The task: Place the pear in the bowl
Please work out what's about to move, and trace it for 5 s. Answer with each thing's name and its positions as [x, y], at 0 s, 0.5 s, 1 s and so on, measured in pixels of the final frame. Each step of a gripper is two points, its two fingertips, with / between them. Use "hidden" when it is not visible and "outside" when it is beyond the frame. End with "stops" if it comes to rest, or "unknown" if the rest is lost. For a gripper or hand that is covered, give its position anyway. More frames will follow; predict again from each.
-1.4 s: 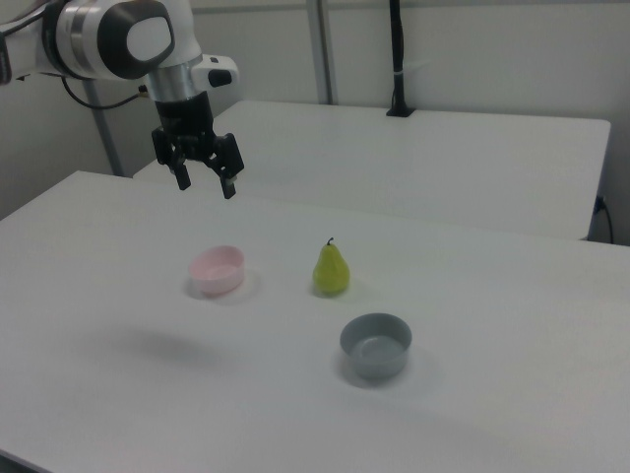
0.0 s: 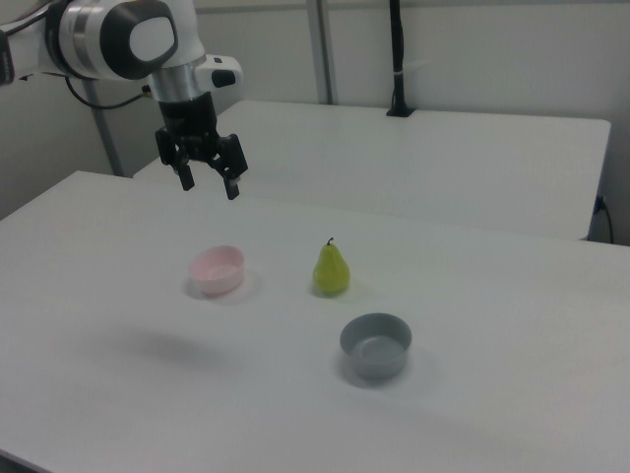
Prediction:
green pear: [331, 270] [331, 270] [331, 270] [331, 270] [331, 270] [329, 269] [306, 254] [283, 239] [260, 225] [239, 232] [217, 240]
gripper: [233, 197]/[192, 189] [273, 201]/[233, 192] [315, 218]/[277, 209] [335, 245]/[298, 238] [344, 269]/[307, 264] [345, 274]/[309, 269] [346, 277]/[315, 273] [344, 265]/[313, 261] [279, 234]/[247, 233] [228, 246]/[197, 246] [229, 249]/[198, 248]

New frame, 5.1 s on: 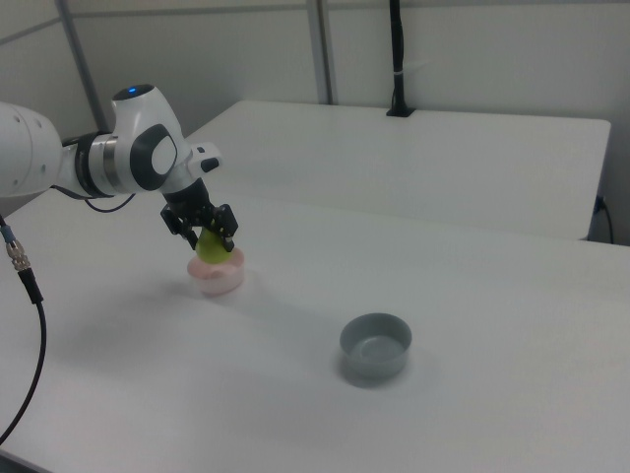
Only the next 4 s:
green pear: [214, 241] [211, 251] [208, 261] [211, 262] [218, 259] stops
gripper: [230, 249]/[199, 248] [229, 257]/[199, 256] [229, 257]/[198, 256] [230, 256]/[196, 255] [230, 255]/[196, 253] [223, 224]/[187, 223] [231, 197]/[189, 198] [223, 196]/[181, 191] [222, 193]/[180, 186]

